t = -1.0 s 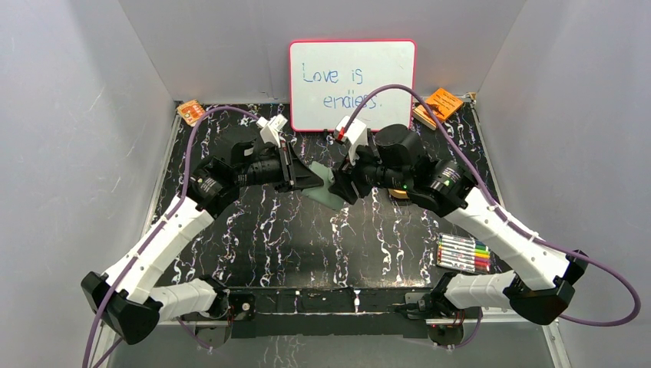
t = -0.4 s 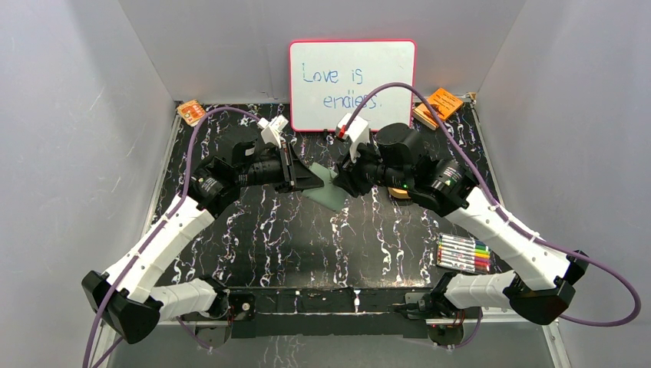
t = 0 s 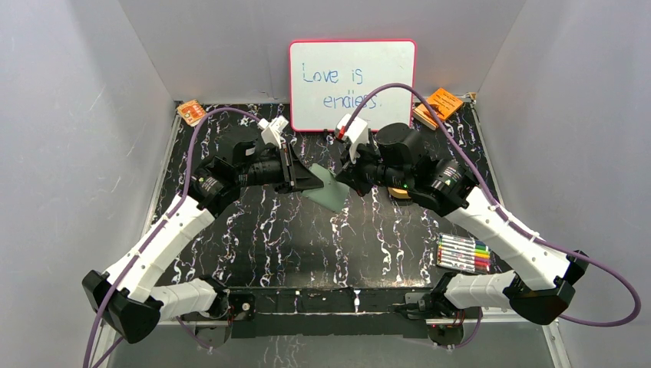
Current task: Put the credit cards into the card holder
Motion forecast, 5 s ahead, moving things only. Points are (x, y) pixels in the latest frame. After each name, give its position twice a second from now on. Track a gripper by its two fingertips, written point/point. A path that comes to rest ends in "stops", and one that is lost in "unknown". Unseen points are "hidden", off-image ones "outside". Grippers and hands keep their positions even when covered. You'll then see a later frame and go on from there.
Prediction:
green card holder: (327, 188) (327, 188) (327, 188) (328, 188) (328, 188) (328, 187) (326, 186) (325, 185) (325, 185) (323, 188) (318, 213)
robot's left gripper: (321, 184)/(323, 183) (321, 185)/(324, 183) (322, 185)/(325, 184) (322, 185)/(325, 184) (324, 184)/(327, 182) (324, 183)/(327, 182) (323, 181)/(325, 180) (324, 180)/(326, 179) (323, 180)/(326, 179) (320, 185)/(323, 184) (312, 222)/(315, 220)
robot's right gripper: (336, 177)/(336, 177) (334, 183)/(334, 183) (333, 184)/(333, 184) (334, 182)/(334, 182) (334, 182)/(334, 182) (333, 183)/(333, 183) (330, 182)/(330, 182) (330, 182)/(330, 182) (327, 183)/(327, 183) (324, 210)/(336, 190) (337, 207)/(361, 186)

